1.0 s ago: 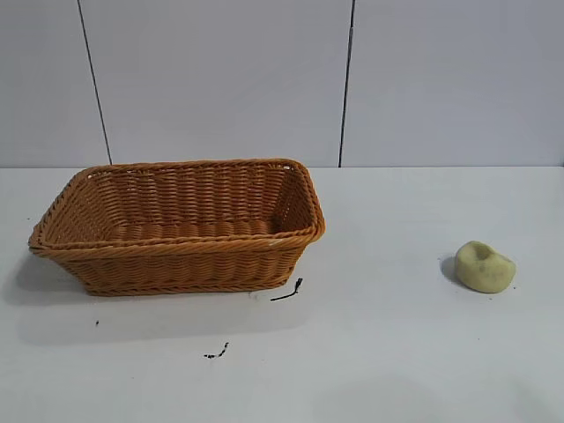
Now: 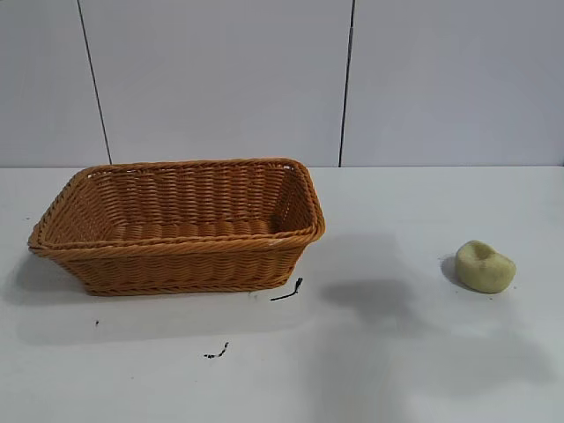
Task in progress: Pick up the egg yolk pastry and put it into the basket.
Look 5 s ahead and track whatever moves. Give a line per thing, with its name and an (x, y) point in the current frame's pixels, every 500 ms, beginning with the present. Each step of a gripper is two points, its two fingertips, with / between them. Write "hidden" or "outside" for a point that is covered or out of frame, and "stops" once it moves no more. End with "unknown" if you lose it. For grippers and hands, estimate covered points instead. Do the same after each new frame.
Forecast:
pale yellow egg yolk pastry: (485, 267) (485, 267) (485, 267) (485, 267) (483, 245) (452, 125) (295, 93) (204, 179) (204, 221) (204, 227) (203, 227)
robot's right gripper: outside (479, 183)/(533, 183) (448, 233)/(498, 232) (450, 254)/(490, 253) (465, 258)/(474, 258) (444, 123)/(451, 123) (269, 88)/(276, 88) (191, 186)/(198, 185) (180, 211)/(215, 203) (186, 86)/(233, 84) (387, 67)/(429, 68)

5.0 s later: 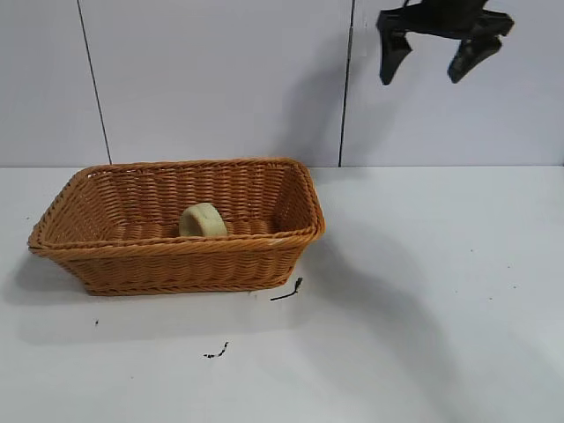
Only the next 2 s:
robot's right gripper: (387, 67)/(429, 68) (451, 39)/(497, 42) outside outside outside

